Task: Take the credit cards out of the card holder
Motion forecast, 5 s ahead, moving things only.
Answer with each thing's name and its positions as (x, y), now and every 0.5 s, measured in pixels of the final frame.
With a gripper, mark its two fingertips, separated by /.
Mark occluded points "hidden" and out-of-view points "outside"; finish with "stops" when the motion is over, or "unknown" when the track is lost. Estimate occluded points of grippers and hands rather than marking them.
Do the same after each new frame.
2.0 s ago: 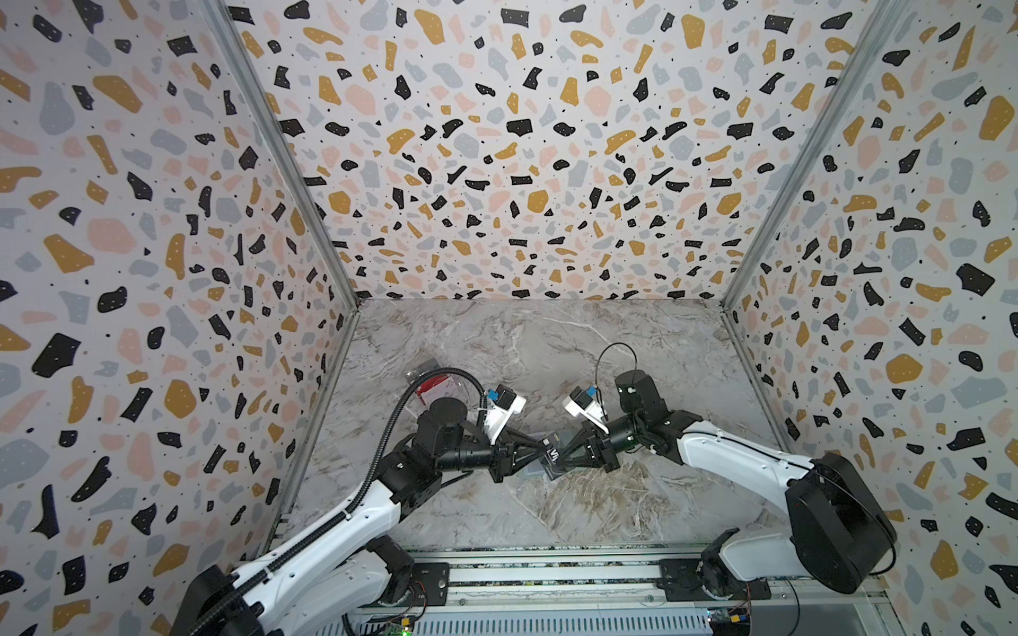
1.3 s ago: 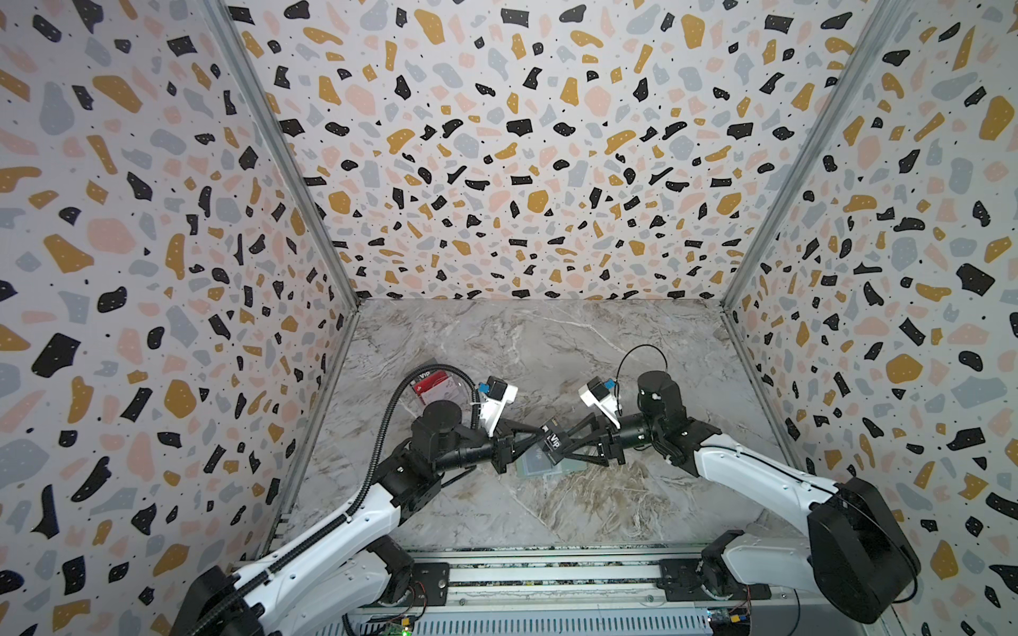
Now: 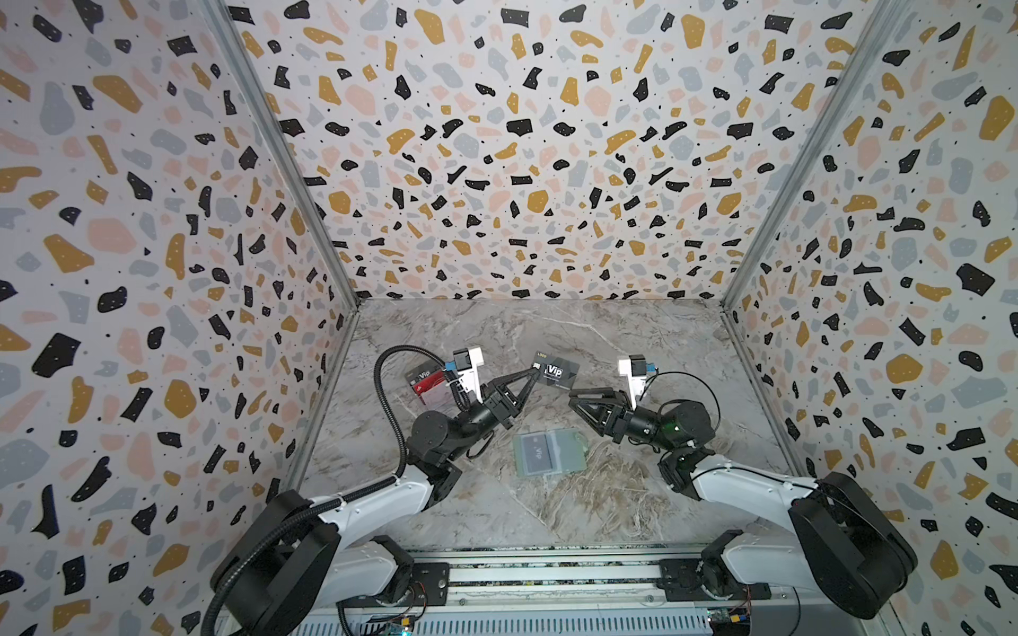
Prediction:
black VIP card: (555, 370) (556, 375) (557, 380) (557, 388) (551, 415) (543, 429) (538, 430) (536, 428) (533, 426) (495, 397) (455, 380)
robot's left gripper: (536, 374)/(536, 374) (536, 376)/(536, 376) (536, 378)/(538, 381) (520, 366)/(539, 377) (528, 391)/(543, 411) (534, 415)/(543, 432) (541, 424)/(545, 433) (543, 427)/(543, 427) (536, 419)/(536, 419) (501, 392)/(501, 392) (462, 372)/(462, 372)
robot's right gripper: (571, 400)/(571, 392) (568, 390)/(567, 384) (565, 387)/(565, 387) (570, 398)/(570, 398) (569, 421)/(569, 420) (558, 434)/(558, 433) (555, 435)/(555, 434) (554, 433)/(554, 432) (554, 436)/(557, 417) (571, 432)/(583, 408) (578, 429)/(595, 404)

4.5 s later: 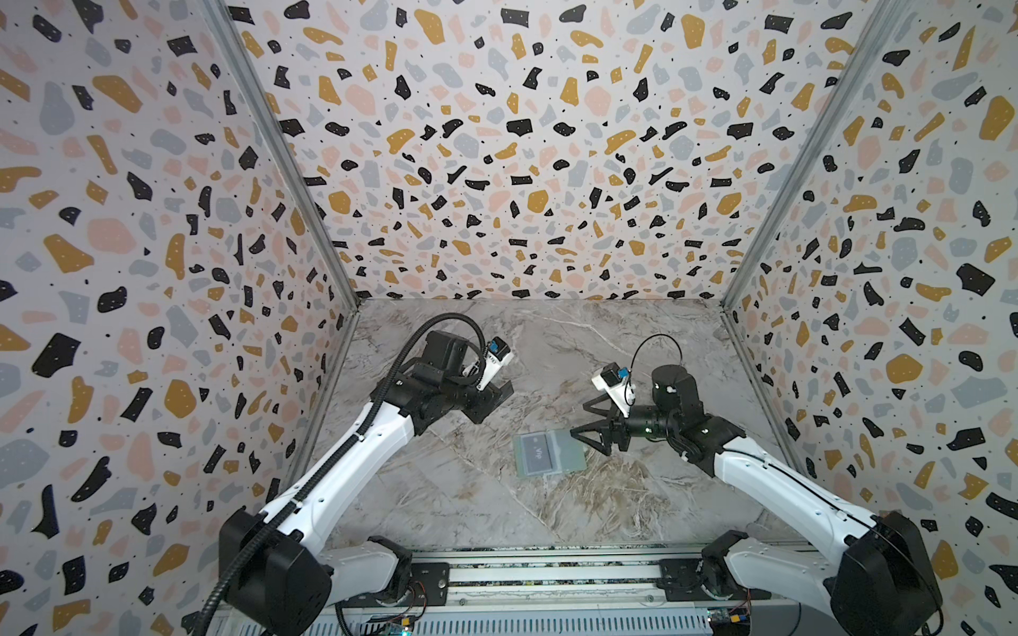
black VIP card: (495, 397) (455, 380) (433, 367) (425, 366) stops
robot's left gripper: (501, 392)/(501, 392) (462, 372)/(462, 372) (439, 361)/(439, 361) (431, 357)/(431, 357) (428, 360)/(428, 360) (426, 362)/(426, 362) (428, 369)/(428, 369) (428, 371)/(430, 372) (429, 370)/(431, 373) (424, 363)/(427, 366) (418, 351)/(424, 356)
robot's right gripper: (571, 432)/(583, 408) (578, 429)/(595, 404) (581, 425)/(599, 401) stops

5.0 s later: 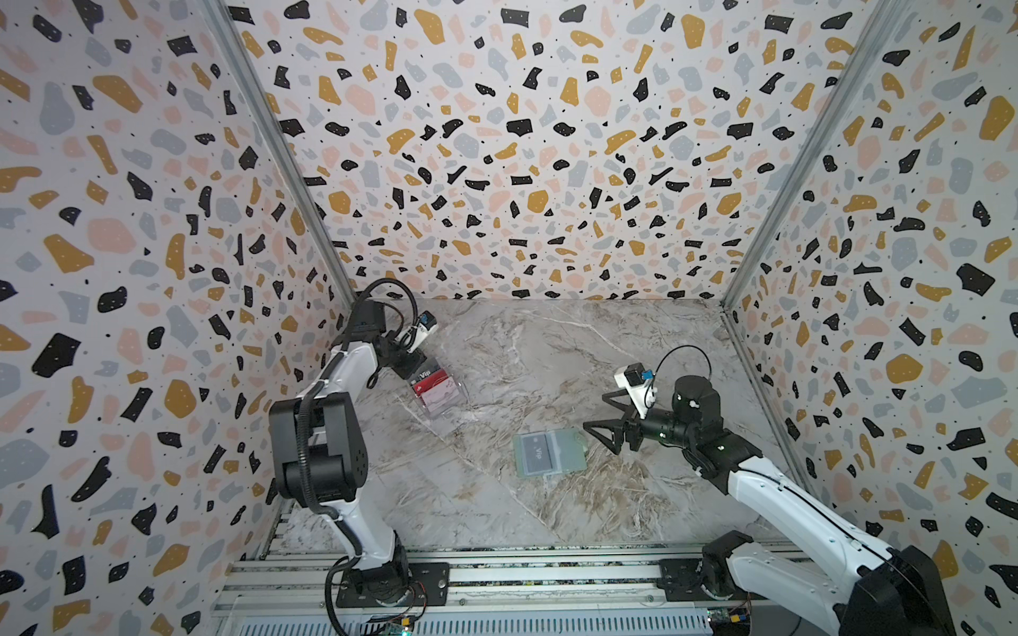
robot's left gripper: (418, 351)/(424, 356) (433, 334)/(444, 342) (469, 346)/(483, 354) (488, 381)/(498, 383) (507, 414)/(507, 414) (511, 432)/(511, 432) (519, 445)/(519, 445) (523, 453)/(523, 453) stops
robot's right gripper: (585, 425)/(602, 399) (586, 418)/(607, 397) (585, 417)/(607, 398) (583, 418)/(605, 399) (575, 426)/(598, 409) (561, 435)/(585, 417) (543, 454)/(567, 435) (532, 458)/(556, 438) (527, 460)/(551, 440) (529, 459)/(551, 442) (539, 452)/(558, 439)

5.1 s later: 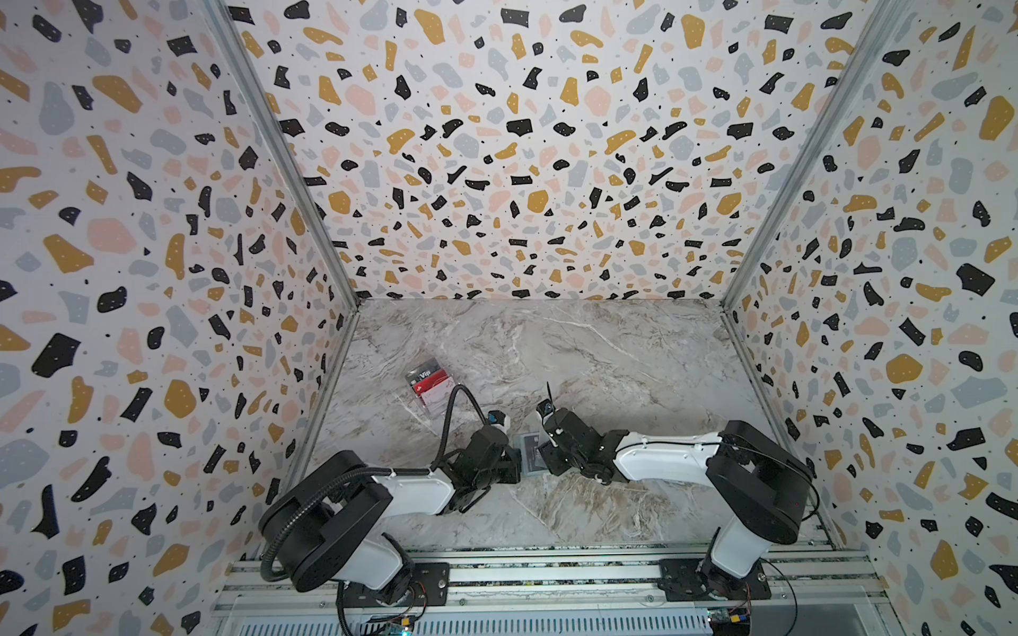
robot's right gripper: (542, 450)/(561, 438) (561, 444)/(578, 435) (563, 435)/(580, 427) (547, 444)/(559, 440) (543, 449)/(553, 447) (542, 452)/(549, 452) (544, 454)/(548, 455) (540, 452)/(544, 453) (540, 453)/(544, 454) (540, 457)/(545, 457) (532, 456)/(536, 457)

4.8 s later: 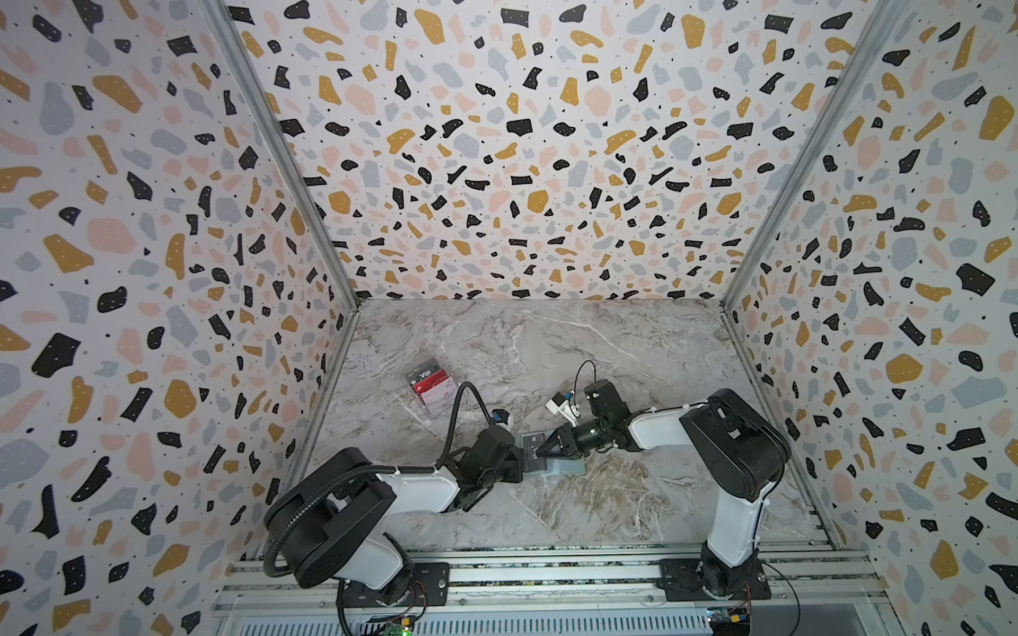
black VIP card: (536, 452) (539, 450) (547, 448) (554, 445) (560, 438) (566, 428) (562, 424) (554, 431) (547, 440) stops
robot's left gripper: (520, 454)/(520, 454) (520, 453)/(520, 453) (521, 453)/(521, 453) (520, 453)/(520, 453) (520, 453)/(520, 453) (516, 433)/(533, 435) (495, 406)/(533, 409) (485, 399)/(525, 401) (511, 391)/(547, 406) (534, 412)/(551, 425) (541, 426)/(553, 438)
robot's right gripper: (536, 455)/(540, 456) (534, 454)/(537, 455) (545, 449)/(547, 450) (552, 448)/(553, 449) (561, 448)/(562, 448) (569, 433)/(570, 433) (566, 429)/(567, 429) (556, 428)/(557, 428) (546, 441)/(546, 441) stops

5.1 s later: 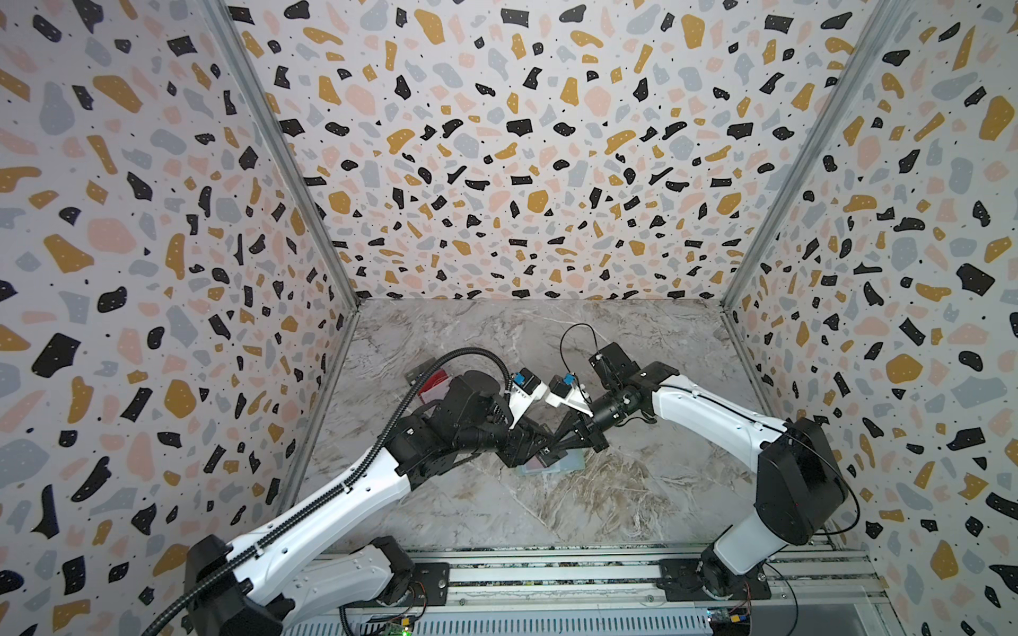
black VIP card: (547, 448) (547, 454) (548, 451) (548, 444) (548, 424) (551, 386) (551, 367) (549, 361) (555, 363) (561, 365) (568, 367)
robot's left gripper: (540, 426)/(553, 439) (538, 433)/(549, 444) (542, 437)/(546, 441) (545, 442)/(546, 443) (544, 423)/(544, 423) (546, 384)/(546, 384) (542, 371)/(542, 371) (542, 368)/(542, 368) (543, 370)/(543, 370) (543, 370)/(543, 370) (535, 373)/(545, 376)
robot's right gripper: (548, 450)/(548, 449) (548, 455)/(548, 454) (550, 452)/(550, 451) (553, 447)/(552, 444) (576, 449)/(575, 421) (578, 402)/(580, 383) (567, 384)/(566, 374) (562, 378)/(560, 370) (562, 375)/(560, 370) (564, 372)/(564, 372) (580, 376)/(580, 375)

